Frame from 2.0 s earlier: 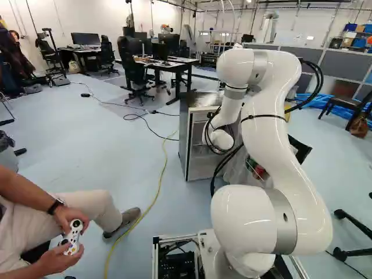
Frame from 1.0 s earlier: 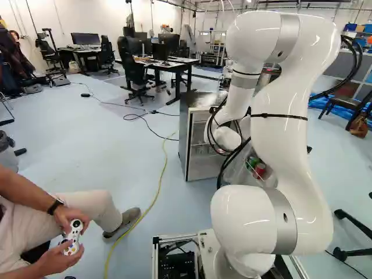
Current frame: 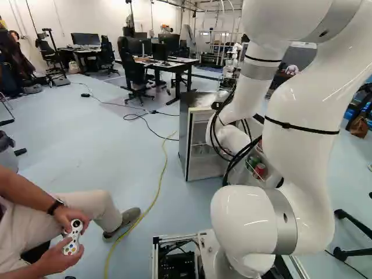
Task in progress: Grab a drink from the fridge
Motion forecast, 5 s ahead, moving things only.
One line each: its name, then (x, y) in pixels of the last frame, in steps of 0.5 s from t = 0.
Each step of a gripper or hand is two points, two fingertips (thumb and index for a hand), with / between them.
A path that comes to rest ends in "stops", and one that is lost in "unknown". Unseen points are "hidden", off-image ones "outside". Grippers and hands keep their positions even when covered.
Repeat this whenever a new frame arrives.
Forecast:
robot's right gripper: (212, 121)/(220, 122) (212, 119)/(220, 120) (212, 116)/(219, 117) (212, 109)/(219, 110) (212, 106)/(219, 107) (211, 103)/(219, 104) (211, 105)/(218, 105) (211, 103)/(219, 104) (212, 102)/(219, 103) stops

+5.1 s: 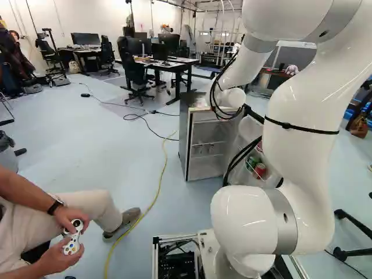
hand on the left: (70, 237)/(82, 246) (70, 237)/(82, 246) (71, 238)/(82, 246) (72, 238)/(82, 246) (73, 238)/(82, 246) (72, 239)/(82, 246) (71, 245)/(82, 246) (71, 249)/(82, 246) (73, 248)/(82, 246) (73, 247)/(82, 246) (74, 244)/(83, 247)
robot's right gripper: (212, 99)/(219, 100) (211, 100)/(218, 100) (212, 94)/(219, 95) (211, 92)/(218, 92) (210, 90)/(217, 91) (210, 88)/(216, 89) (208, 91)/(215, 92) (208, 93)/(214, 93) (203, 92)/(219, 94) (202, 93)/(221, 95) (202, 95)/(221, 96)

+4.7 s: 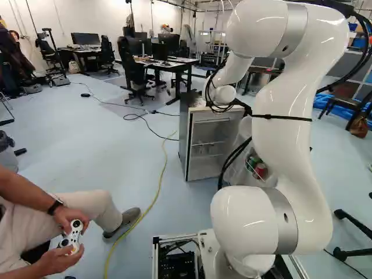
hand on the left: (73, 247)/(82, 246) (74, 241)/(83, 247) (71, 240)/(83, 247) stops
robot's right gripper: (202, 94)/(221, 95) (203, 95)/(222, 97) (206, 94)/(225, 97) (214, 93)/(235, 96) (224, 96)/(246, 101) (233, 100)/(256, 107) (242, 103)/(265, 112) (249, 105)/(273, 116) (255, 107)/(280, 120) (262, 110)/(286, 125) (268, 111)/(291, 127)

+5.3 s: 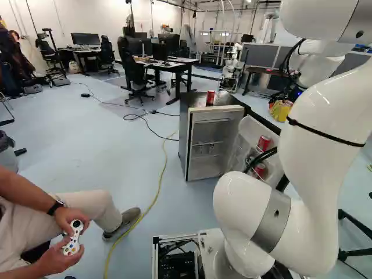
black mini fridge door: (260, 157) (260, 157) (260, 157) (260, 157) (260, 157) (260, 157) (259, 157) (257, 158) (256, 158) (250, 159) (242, 160)
robot's right gripper: (270, 109)/(292, 126) (271, 110)/(291, 126) (271, 115)/(289, 131) (272, 119)/(288, 136) (276, 122)/(290, 139) (275, 123)/(289, 141) (272, 124)/(287, 143) (270, 126)/(285, 145) (267, 128)/(282, 148) (263, 130)/(278, 149) (258, 130)/(274, 150)

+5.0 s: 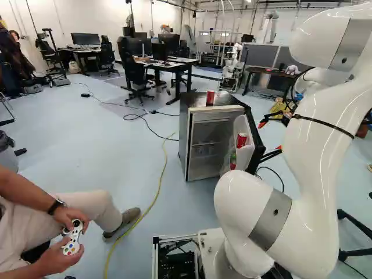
black mini fridge door: (242, 160) (235, 161) (230, 161) (226, 160) (224, 159) (222, 158) stops
robot's right gripper: (258, 130)/(274, 150) (253, 130)/(269, 150) (247, 130)/(263, 149) (241, 130)/(258, 148) (236, 129)/(252, 148) (238, 132)/(256, 150) (242, 140)/(264, 156) (249, 146)/(273, 158) (254, 148)/(280, 155) (253, 146)/(279, 146) (249, 142)/(271, 137)

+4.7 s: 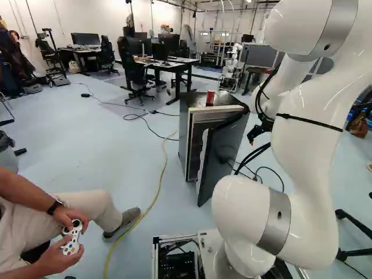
black mini fridge door: (221, 156) (221, 156) (221, 156) (221, 156) (221, 156) (221, 156) (220, 155) (219, 154) (218, 152) (217, 150) (216, 148)
robot's right gripper: (252, 145)/(276, 143) (247, 141)/(268, 134) (240, 137)/(257, 127) (235, 136)/(251, 125) (233, 136)/(249, 125) (231, 135)/(246, 123) (229, 133)/(244, 122) (227, 132)/(241, 121) (224, 131)/(239, 119) (222, 130)/(236, 118) (220, 129)/(234, 117)

